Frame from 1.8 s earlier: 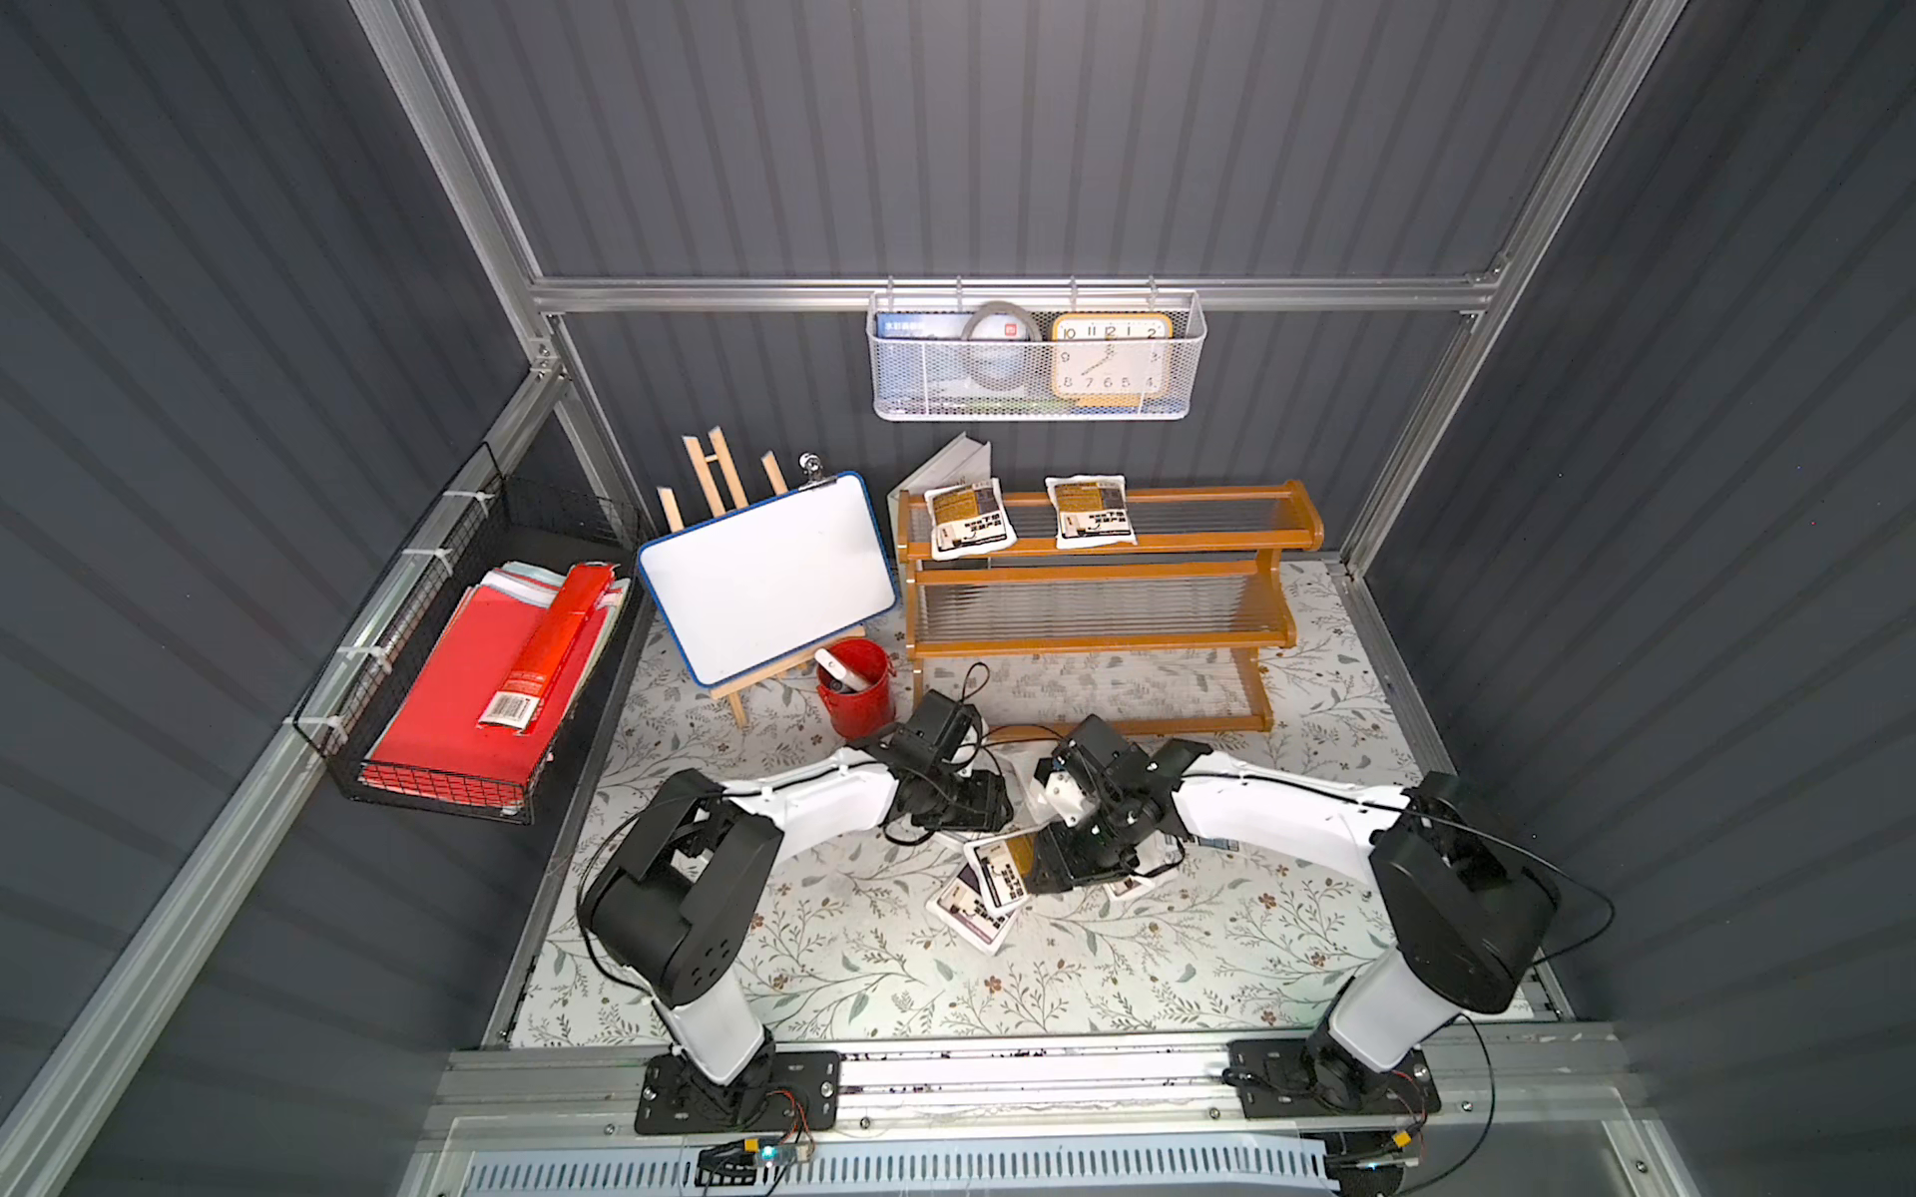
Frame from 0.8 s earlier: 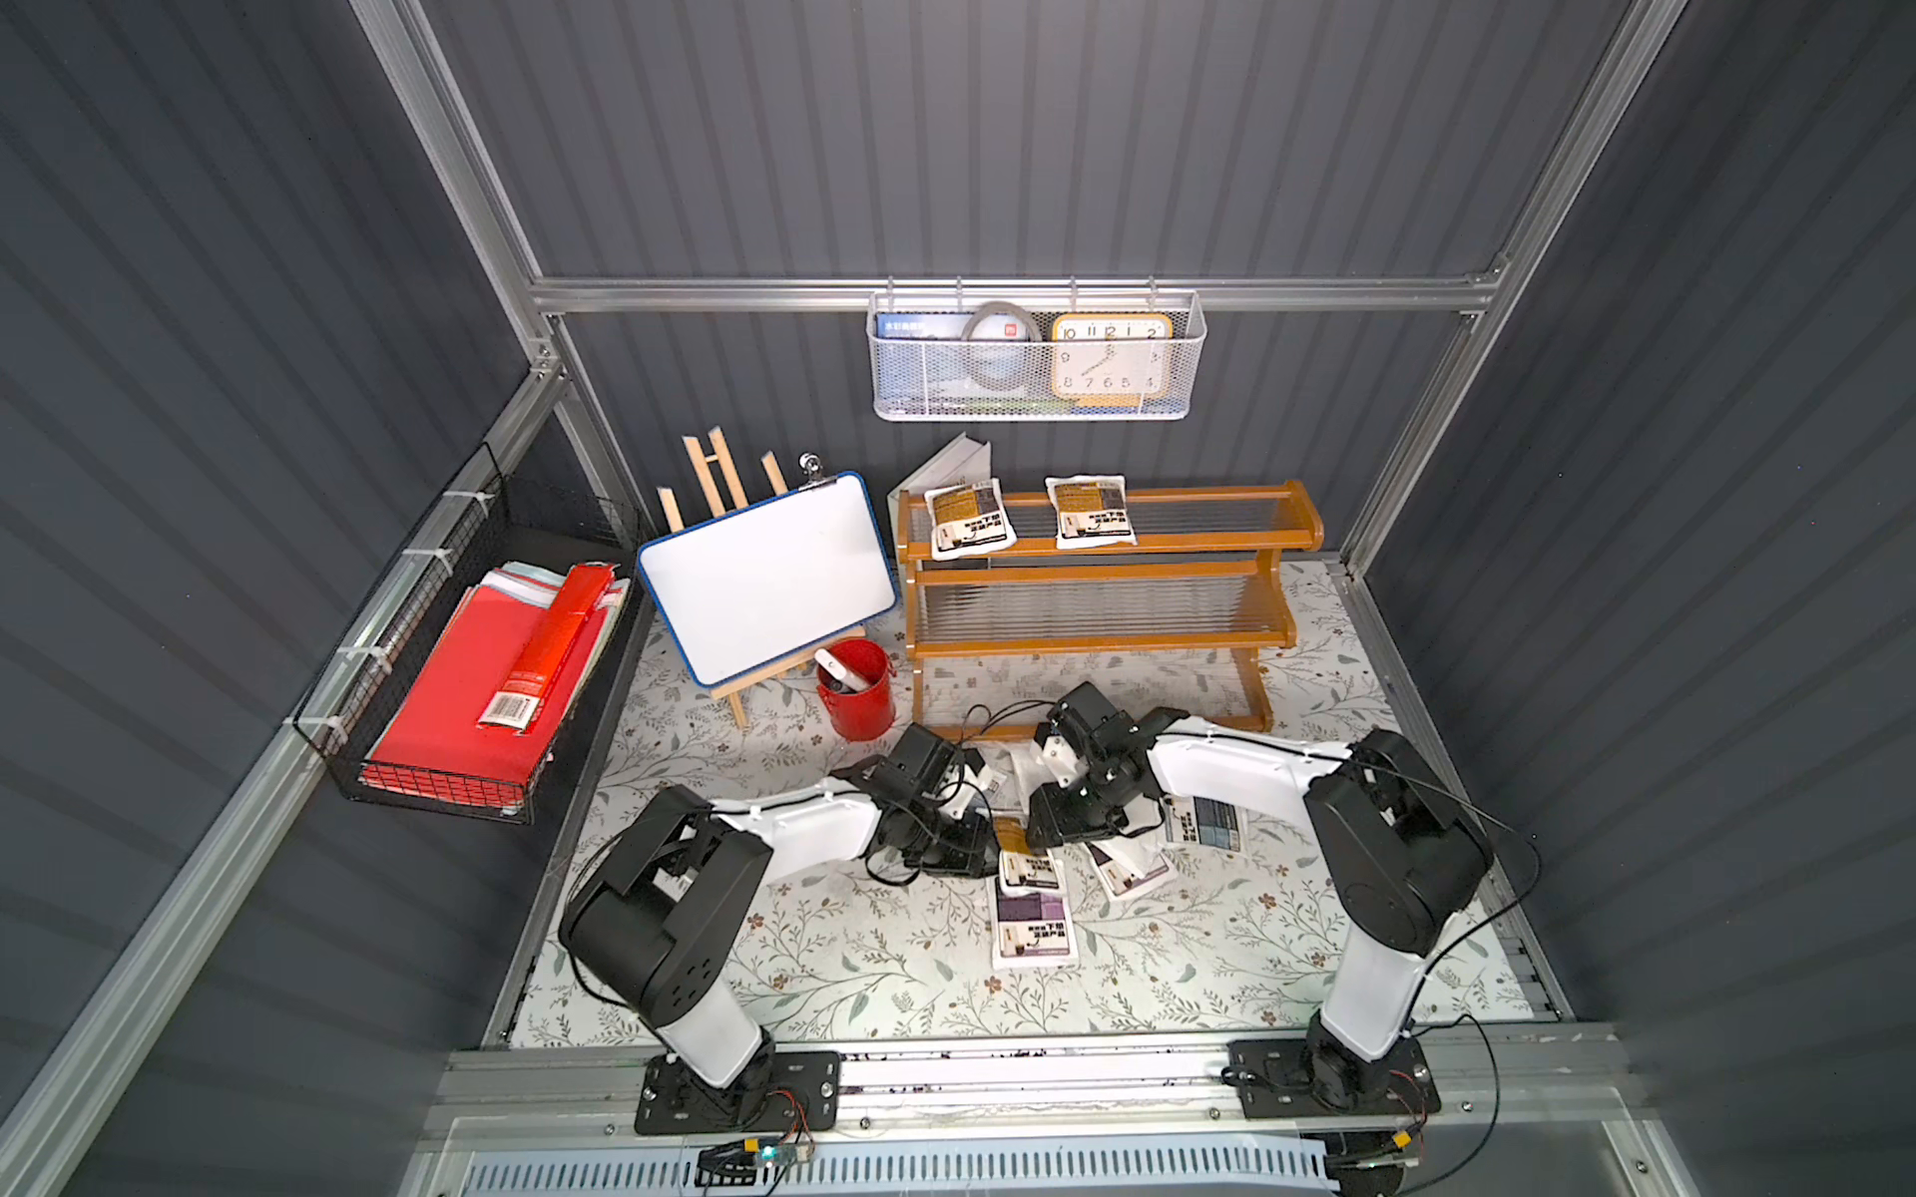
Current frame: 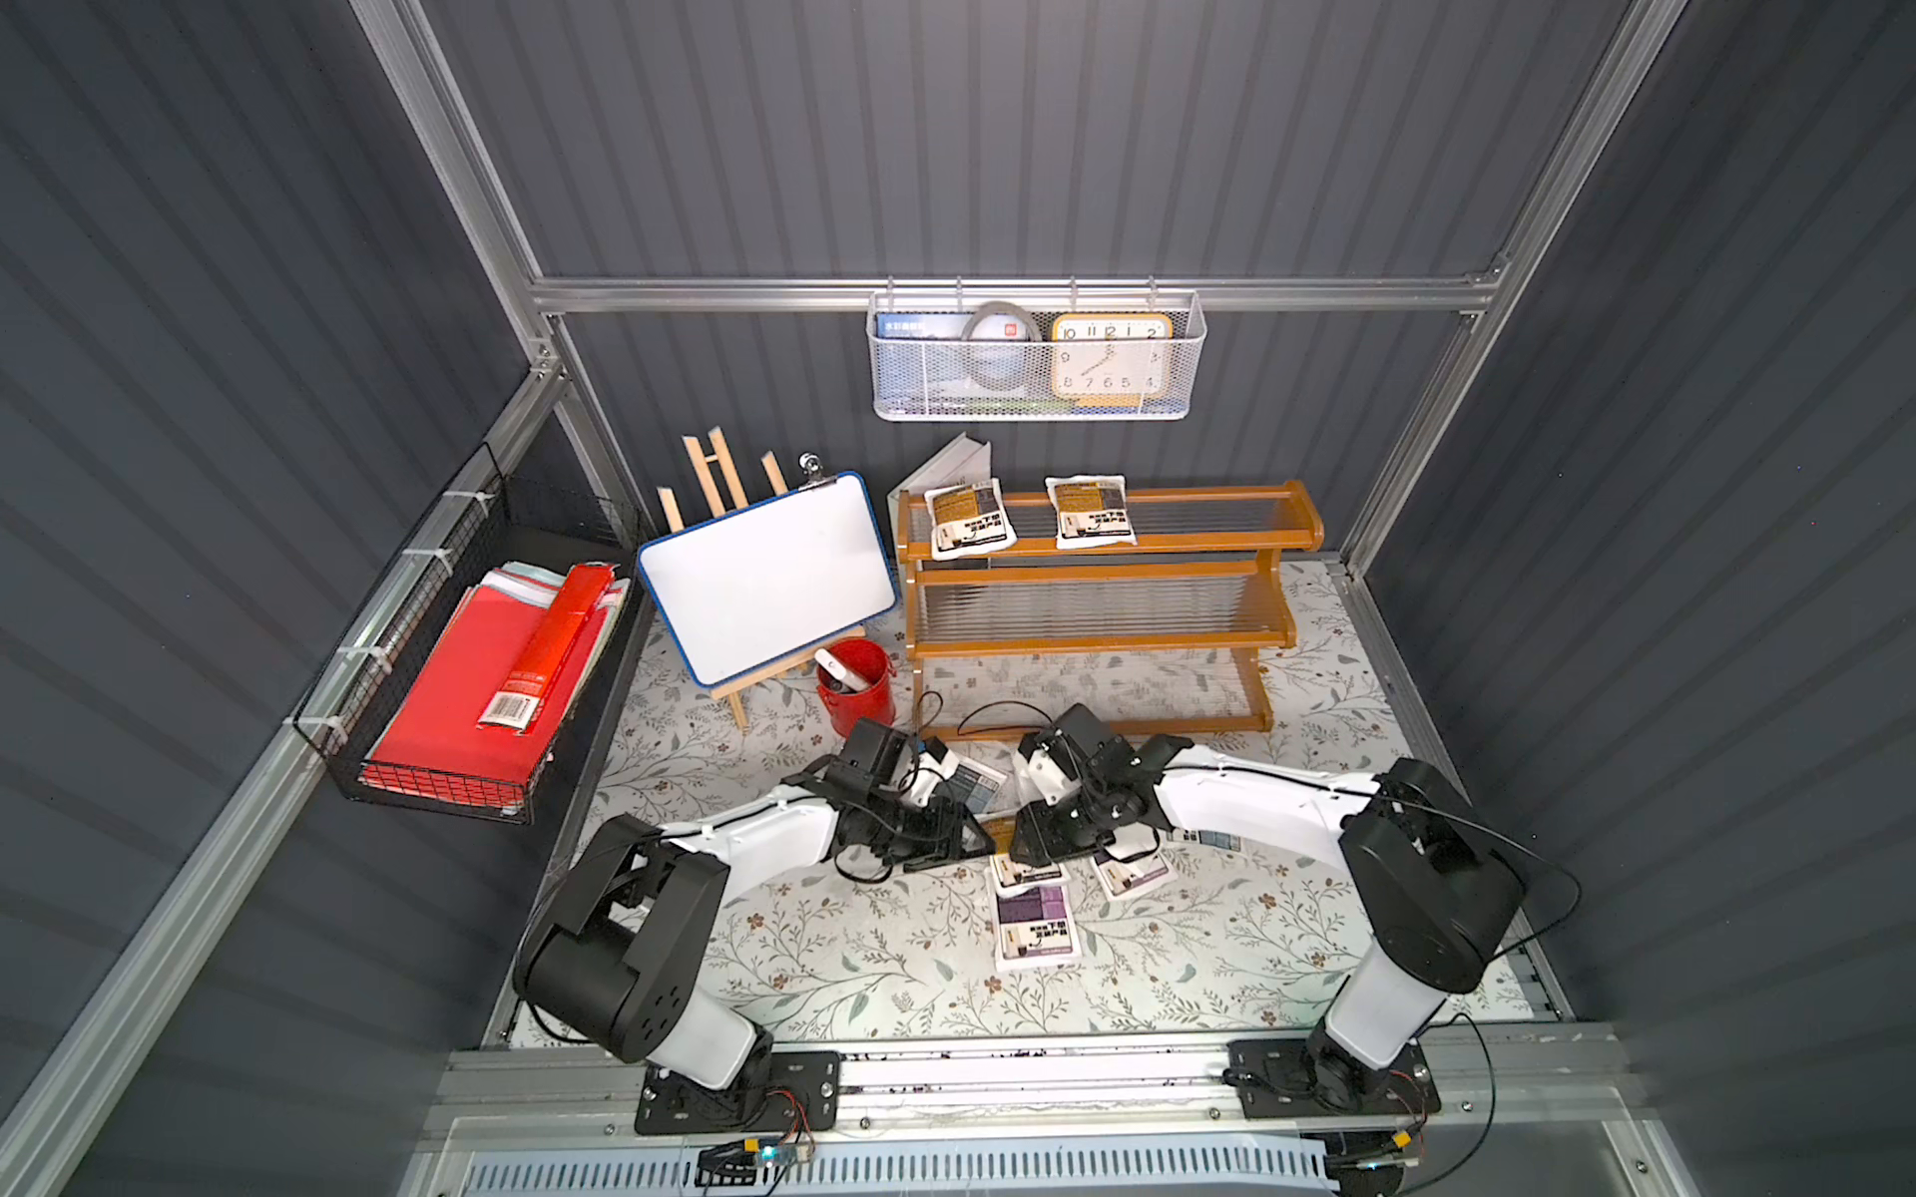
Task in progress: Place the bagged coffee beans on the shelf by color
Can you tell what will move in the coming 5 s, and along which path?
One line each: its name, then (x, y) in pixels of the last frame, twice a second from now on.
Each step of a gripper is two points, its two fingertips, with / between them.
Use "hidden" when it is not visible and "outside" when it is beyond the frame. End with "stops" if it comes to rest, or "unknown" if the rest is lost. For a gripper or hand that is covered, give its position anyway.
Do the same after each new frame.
yellow-label coffee bag: (1015, 847) (1009, 847) (1007, 843) (1005, 788) (1013, 716) (1021, 702) (1027, 699) (1068, 663) (1120, 604) (1167, 550) (1202, 507)
robot's left gripper: (965, 856)/(993, 848) (975, 867)/(1000, 859) (994, 859)/(999, 858) (994, 788)/(995, 787) (1007, 726)/(1007, 725) (1016, 714)/(1017, 713) (1017, 720)/(1019, 719) (960, 706)/(989, 691) (912, 709)/(948, 692) stops
robot's right gripper: (1011, 855)/(1040, 849) (1008, 863)/(1035, 858) (1007, 860)/(1034, 856) (1029, 795)/(1070, 788) (1062, 735)/(1091, 745) (1036, 728)/(1055, 738) (1041, 724)/(1044, 725) (1071, 721)/(1074, 721) (1190, 532)/(1194, 534) (1208, 523)/(1210, 526) (1208, 512)/(1225, 532)

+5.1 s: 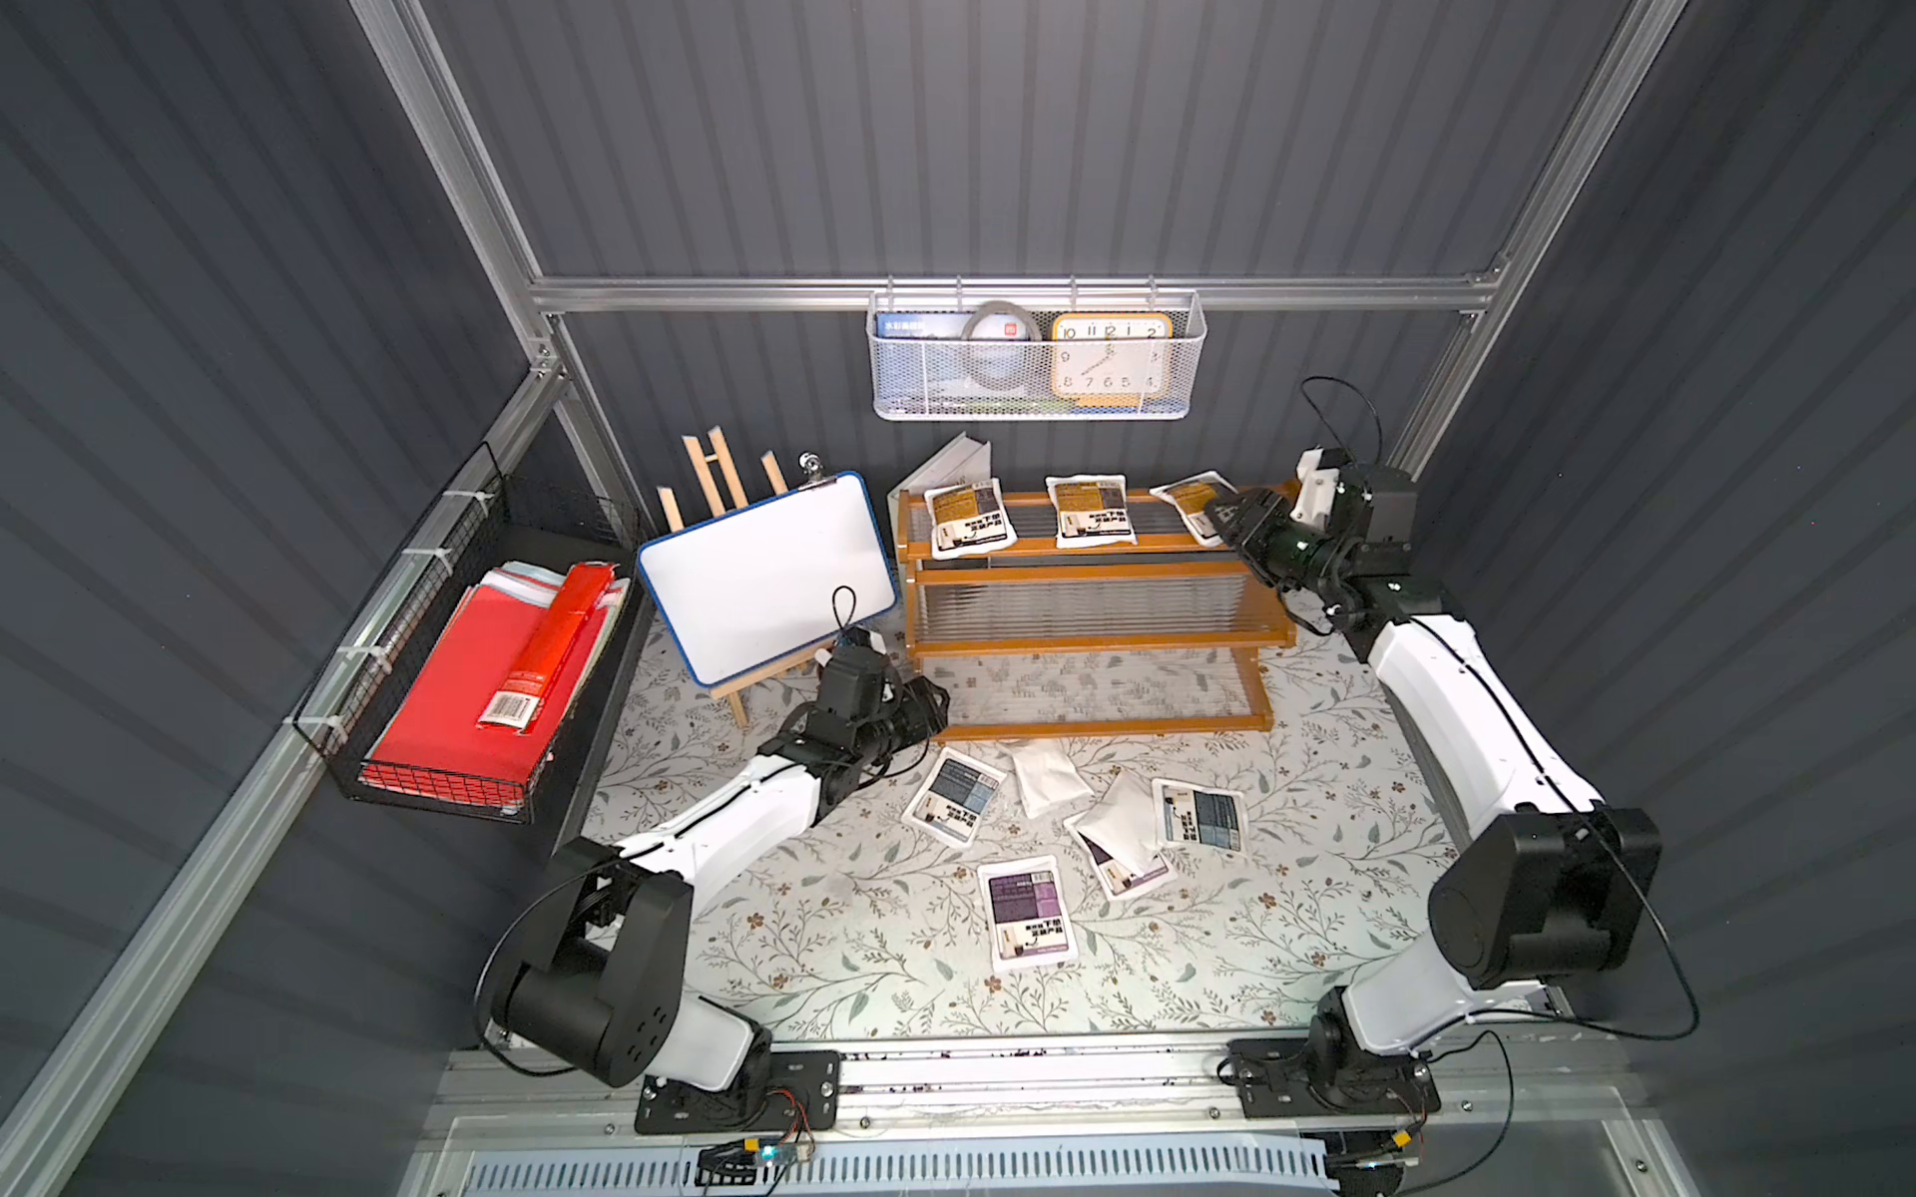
blue-label coffee bag: (955, 796) (955, 796) (955, 796) (955, 796) (955, 796) (955, 796) (958, 795) (965, 786) (967, 766) (976, 697) (982, 661)
robot's left gripper: (910, 713)/(946, 696) (912, 715)/(948, 698) (915, 718)/(951, 702) (1002, 745)/(1041, 741) (914, 764)/(955, 755) (894, 789)/(935, 781) (916, 791)/(947, 787) (940, 817)/(943, 816) (944, 781)/(944, 781) (952, 721)/(952, 721) (964, 690)/(964, 690)
robot's right gripper: (1207, 505)/(1229, 532) (1216, 518)/(1248, 550) (1236, 586)/(1269, 614) (1148, 775)/(1182, 798) (1028, 804)/(1058, 813) (983, 815)/(1010, 822) (969, 813)/(985, 817) (963, 804)/(978, 808) (966, 787)/(992, 792) (974, 740)/(996, 741) (983, 697)/(993, 699)

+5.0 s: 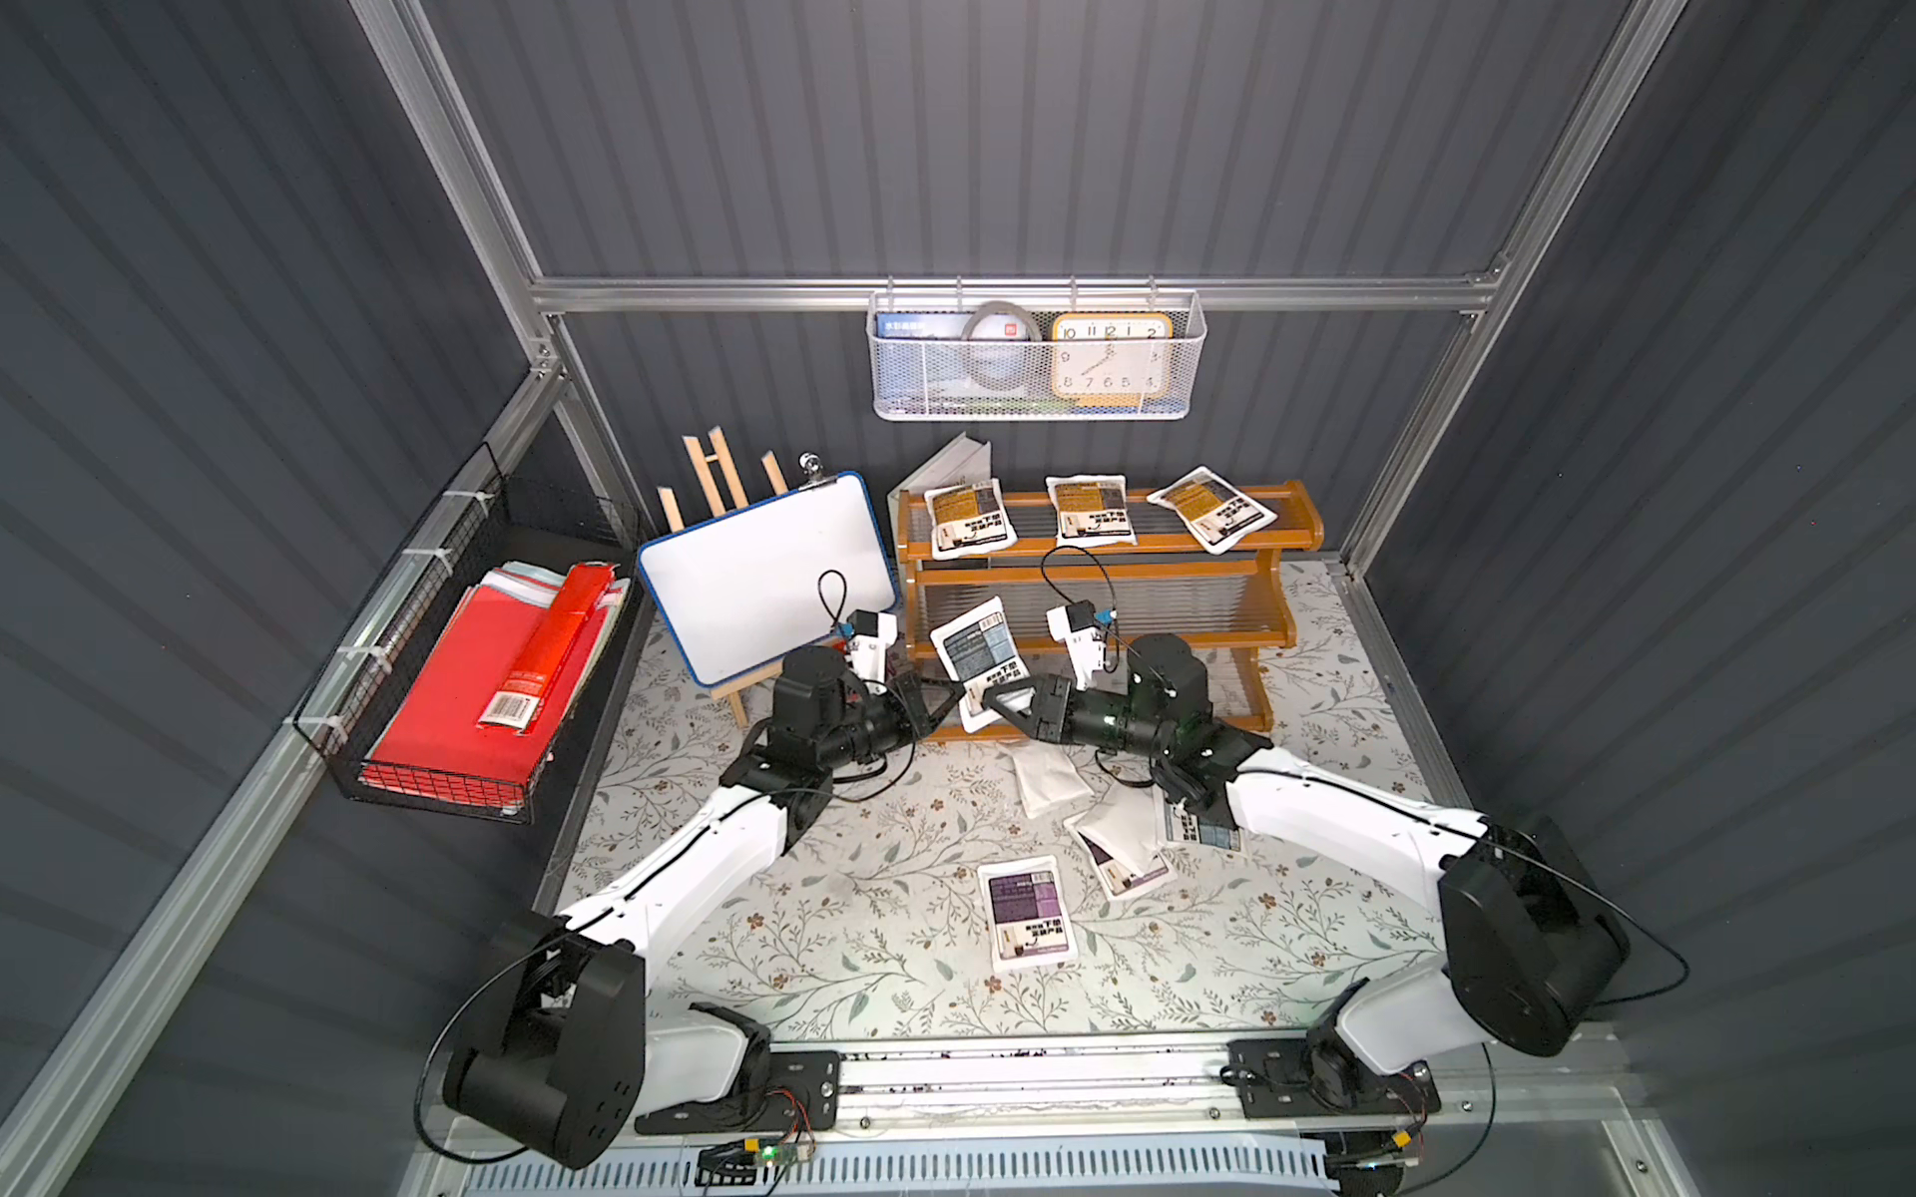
blue-label coffee bag: (982, 661) (984, 649) (985, 643) (985, 636) (1006, 619) (1007, 601) (987, 593) (970, 597) stops
robot's left gripper: (964, 690)/(964, 690) (967, 670)/(967, 670) (967, 671)/(967, 671) (960, 681)/(963, 679) (916, 681)/(935, 666) (860, 719)/(883, 698) (855, 721)/(879, 699) (851, 724)/(877, 703) (843, 724)/(870, 703) (842, 720)/(871, 700) (899, 725)/(930, 714)
robot's right gripper: (983, 697)/(993, 699) (1000, 692)/(1006, 694) (1001, 675)/(1009, 679) (997, 672)/(999, 672) (1018, 648)/(1019, 649) (1020, 620)/(1021, 623) (996, 605)/(997, 608) (963, 607)/(972, 631) (982, 620)/(998, 657) (1040, 681)/(1071, 713) (1174, 778)/(1210, 817)

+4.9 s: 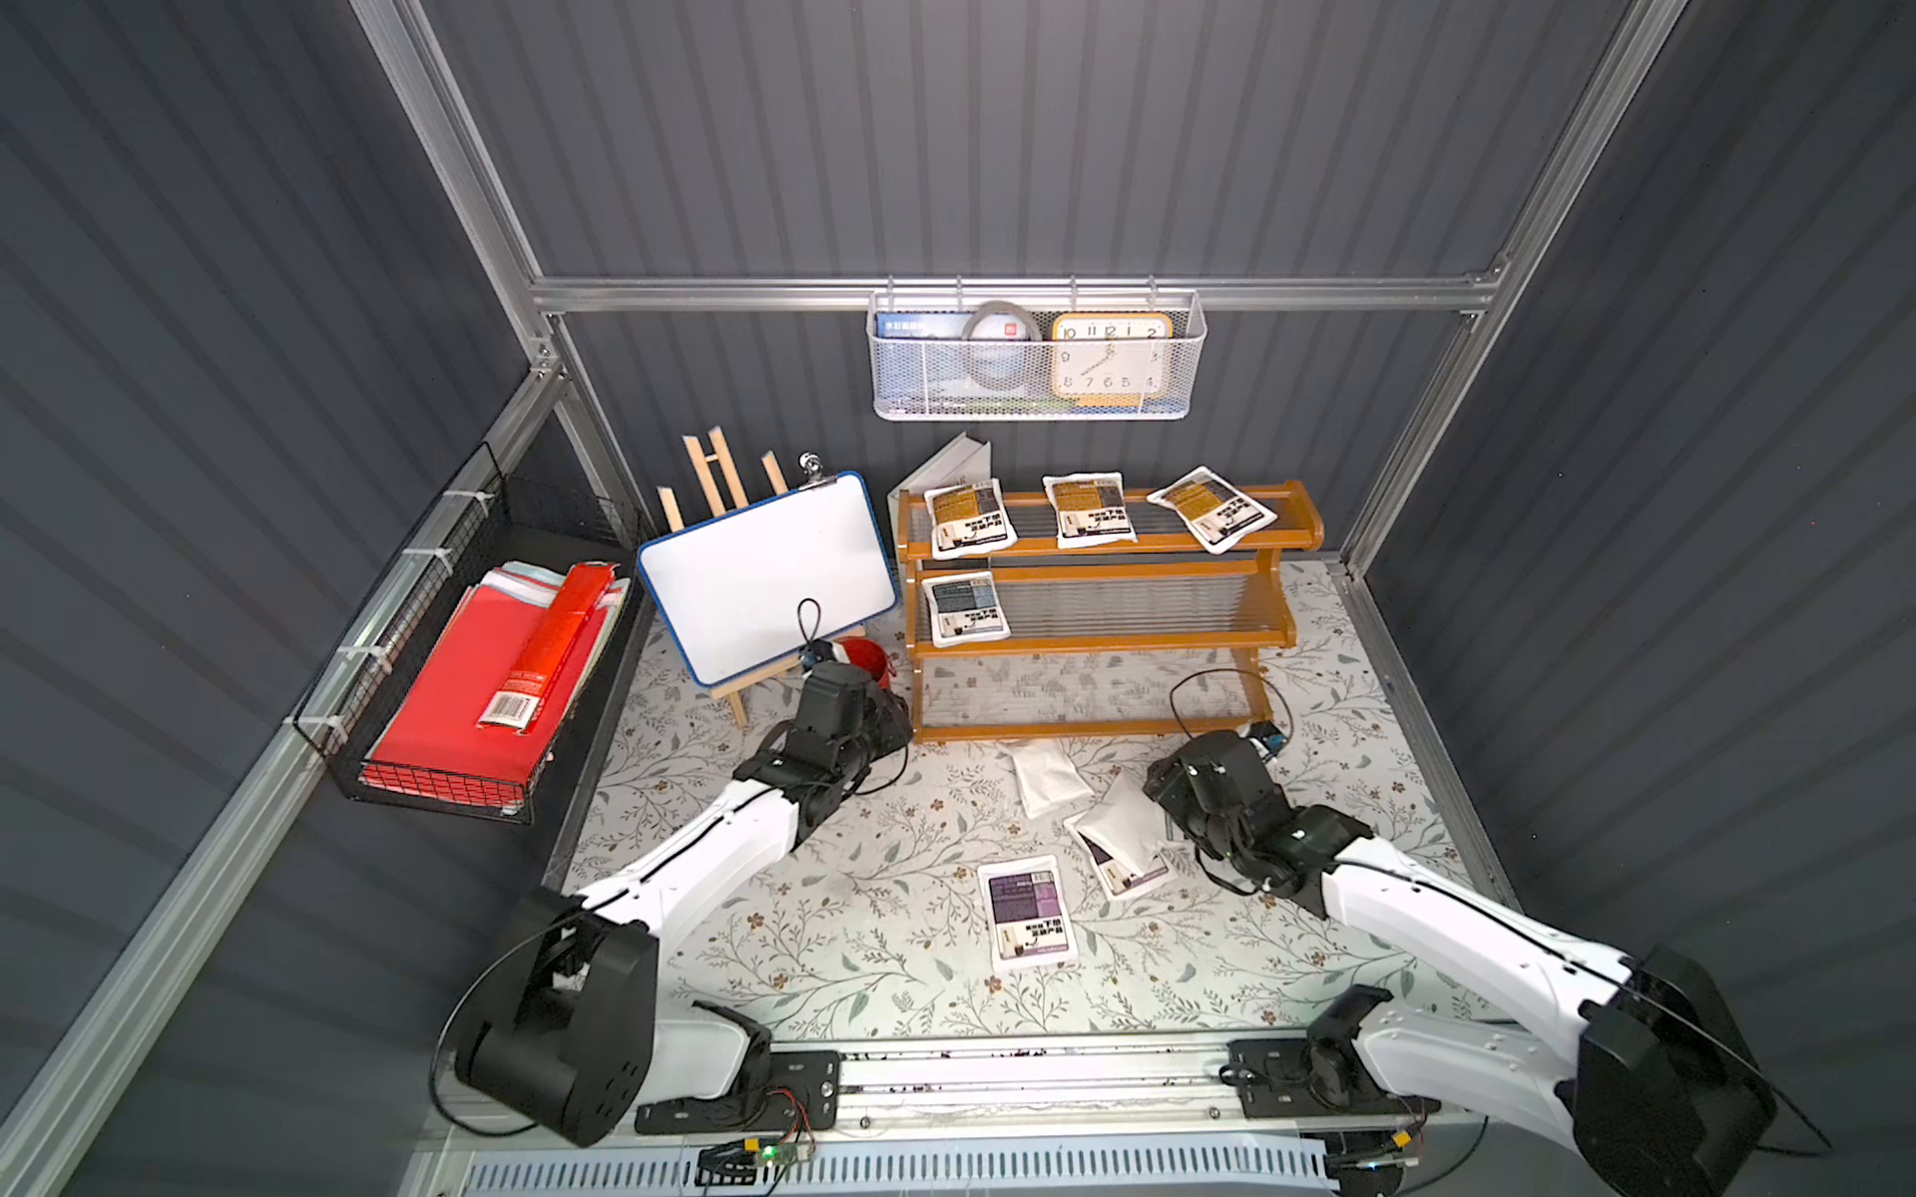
blue-label coffee bag: hidden (1197, 814) (1197, 814) (1197, 809) (1187, 787) (1179, 778) (1183, 778) (1187, 778) (1184, 769) (1174, 748) (1145, 728)
robot's left gripper: (876, 720)/(906, 704) (969, 730)/(1001, 726) (1055, 737)/(1087, 743) (1065, 737)/(1097, 744) (1070, 743)/(1102, 752) (1110, 742)/(1141, 754) (1120, 753)/(1149, 764) (1141, 769)/(1148, 772) (1123, 782)/(1138, 788) (1063, 696)/(1087, 702) (1043, 700)/(1064, 703)
robot's right gripper: (1152, 766)/(1189, 802) (1195, 810)/(1233, 851) (1221, 811)/(1253, 857) (1216, 807)/(1245, 853) (1196, 734)/(1227, 772) (1192, 784)/(1218, 823) (1178, 785)/(1199, 822) (1177, 779)/(1193, 810) (1184, 791)/(1185, 793) (1184, 779)/(1185, 780) (1158, 742)/(1158, 743)

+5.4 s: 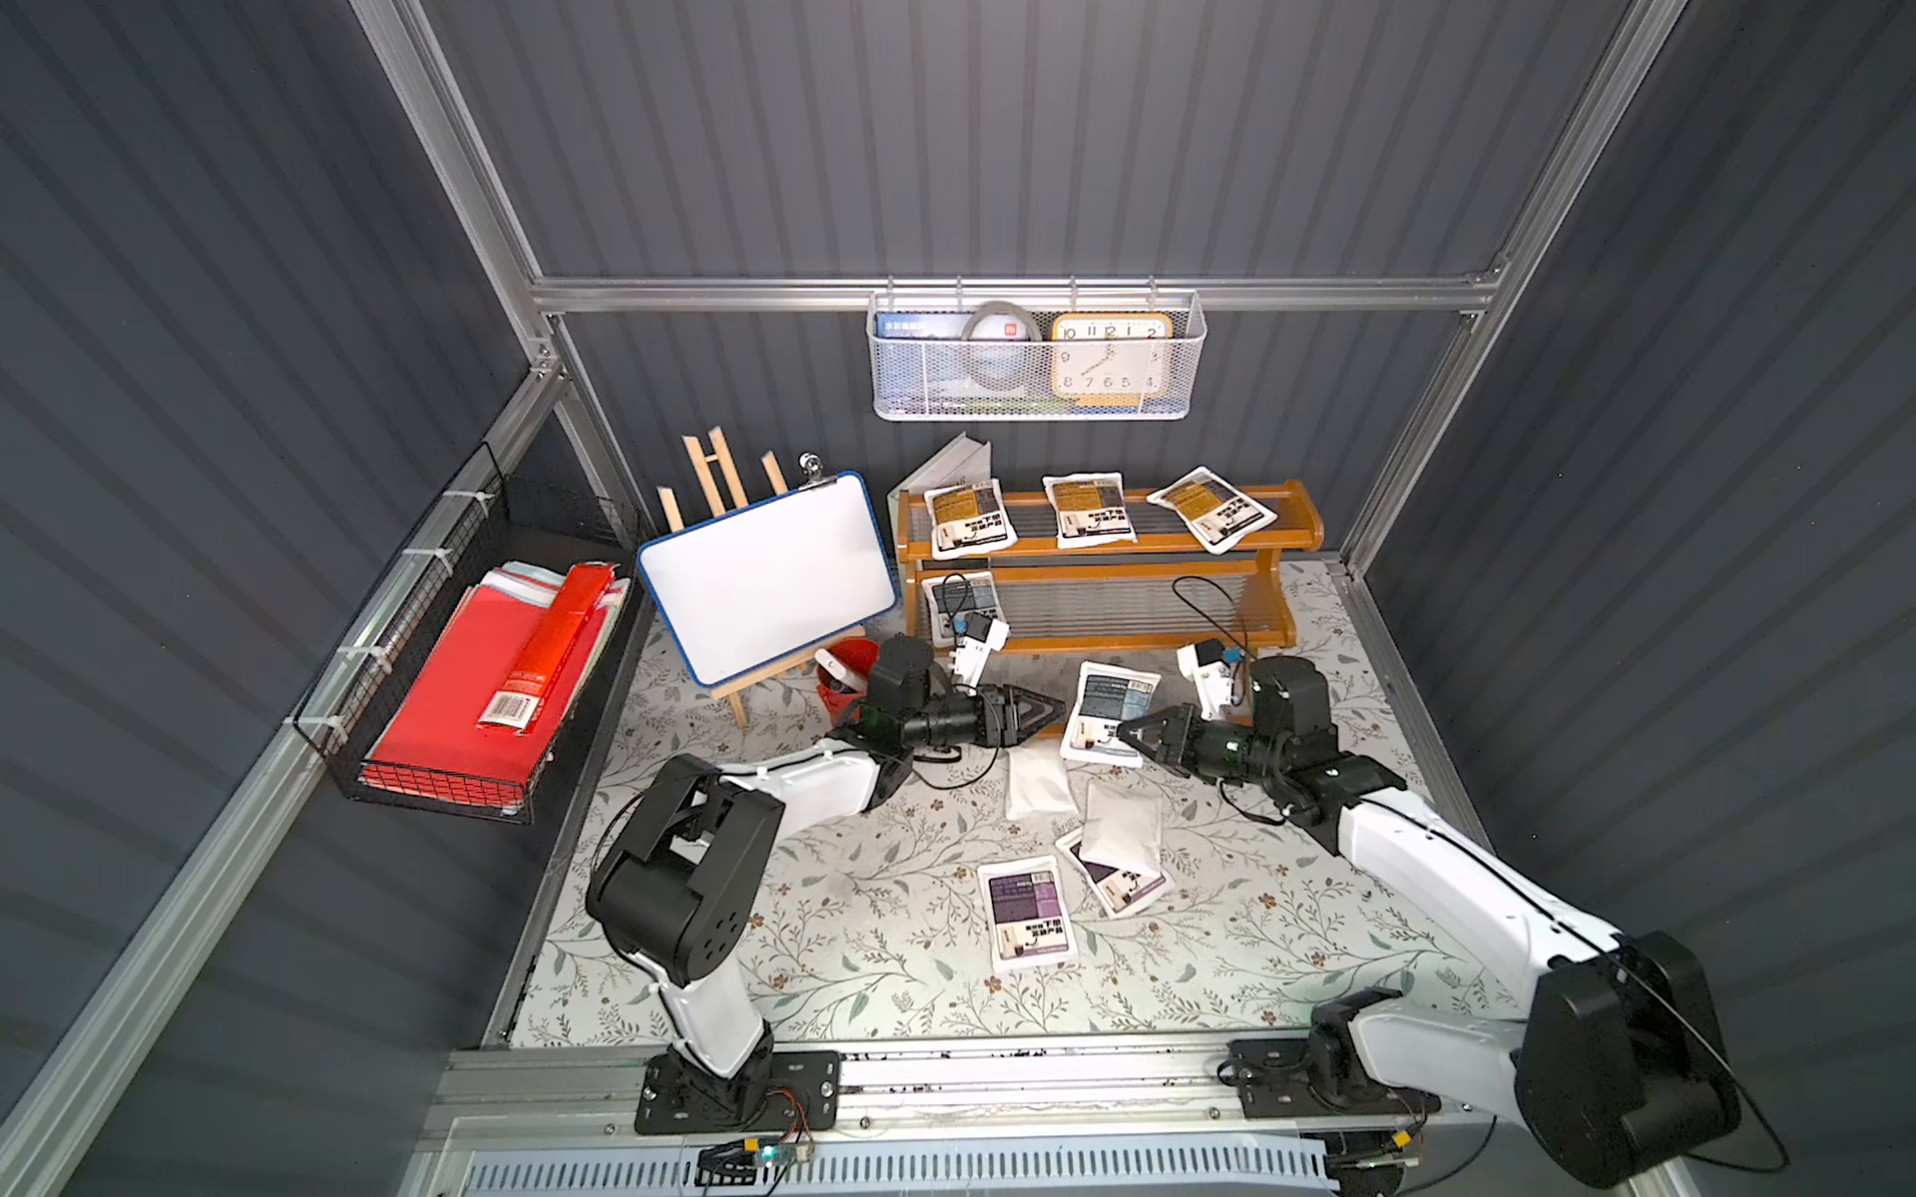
blue-label coffee bag: (1111, 712) (1066, 712) (1032, 696) (1017, 660) (1015, 643) (1017, 641) (1029, 627) (1058, 600) (1077, 598) stops
robot's left gripper: (1043, 706)/(1062, 707) (1042, 714)/(1056, 714) (1045, 697)/(1047, 697) (1021, 653)/(1024, 652) (1023, 637)/(1025, 635) (1030, 635)/(1032, 634) (1029, 637)/(1032, 634) (1028, 650)/(1039, 643) (987, 660)/(1001, 654) (958, 695)/(973, 691) (953, 712)/(969, 708)
robot's right gripper: (1119, 732)/(1120, 733) (1047, 733)/(1048, 733) (1041, 717)/(1059, 724) (1065, 689)/(1081, 709) (1052, 678)/(1063, 696) (1038, 670)/(1041, 677) (1039, 674)/(1039, 675) (1079, 629)/(1080, 630) (1090, 625)/(1091, 626) (1093, 620)/(1102, 633) (1111, 645)/(1134, 674)

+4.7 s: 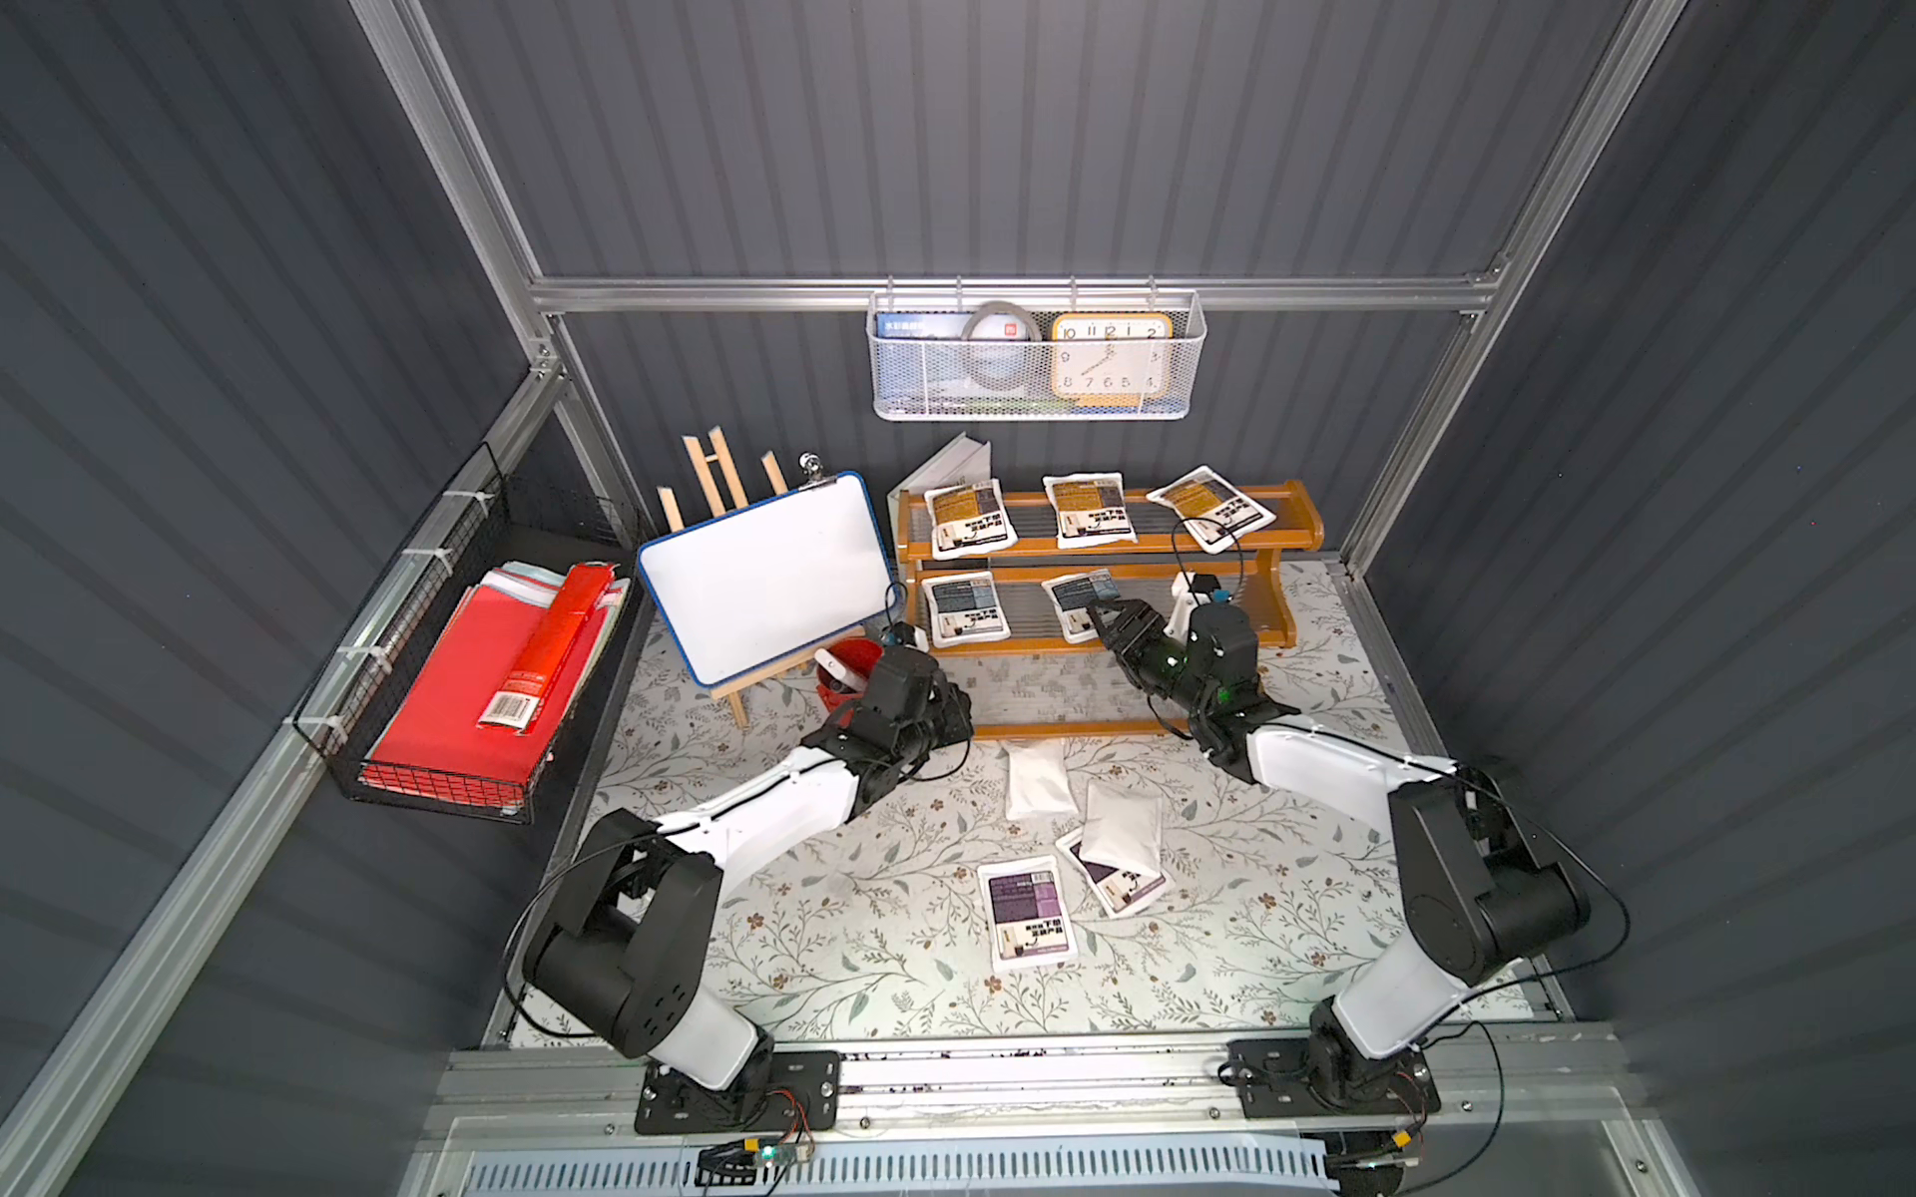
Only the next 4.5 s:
plain white coffee bag: (1039, 781) (1039, 781) (1039, 781) (1038, 781) (1035, 781) (1031, 783) (1030, 773) (1025, 753) stops
robot's left gripper: (954, 705)/(969, 701) (962, 717)/(977, 714) (1004, 785)/(1019, 786) (999, 787)/(1023, 788) (1008, 787)/(1031, 787) (1015, 787)/(1016, 787) (1002, 774)/(1003, 773) (1007, 758)/(1007, 757) stops
robot's right gripper: (1089, 606)/(1107, 631) (1124, 682)/(1151, 710) (1068, 770)/(1075, 774) (1053, 800)/(1058, 802) (1047, 803)/(1051, 804) (1048, 791)/(1059, 795) (1055, 722)/(1083, 730) (1047, 736)/(1080, 746) (1038, 741)/(1068, 752) (1042, 754)/(1043, 754)

